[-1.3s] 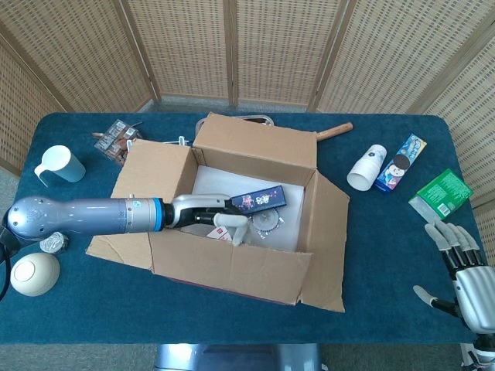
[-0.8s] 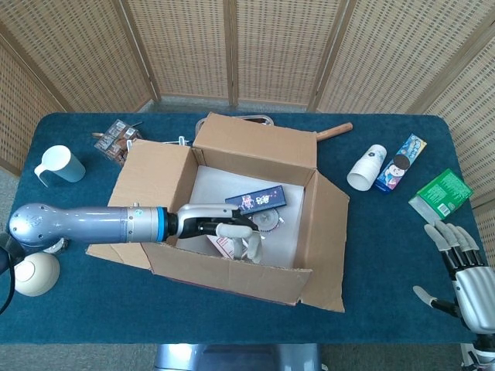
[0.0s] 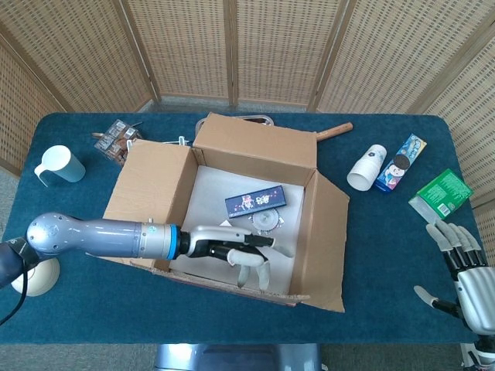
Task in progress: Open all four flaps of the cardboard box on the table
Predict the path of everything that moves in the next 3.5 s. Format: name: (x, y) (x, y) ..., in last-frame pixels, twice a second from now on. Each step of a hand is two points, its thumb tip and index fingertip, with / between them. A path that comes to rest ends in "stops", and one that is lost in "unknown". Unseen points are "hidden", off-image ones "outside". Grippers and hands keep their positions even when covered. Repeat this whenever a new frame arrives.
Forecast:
cardboard box: (234, 220) (232, 227) (230, 233) stops
left robot hand: (262, 261)/(264, 288) (266, 283)/(265, 313) (266, 297)/(264, 327) (260, 282)/(266, 296) (224, 239)/(237, 218) (149, 201)/(152, 151) (81, 236)/(80, 185) (60, 276)/(57, 220)
right robot hand: (415, 288)/(428, 226) (416, 288)/(429, 226) (416, 288)/(429, 226) (416, 288)/(430, 226) (415, 288)/(429, 226) (414, 289)/(428, 228) (416, 291)/(428, 229) (432, 290)/(442, 228)

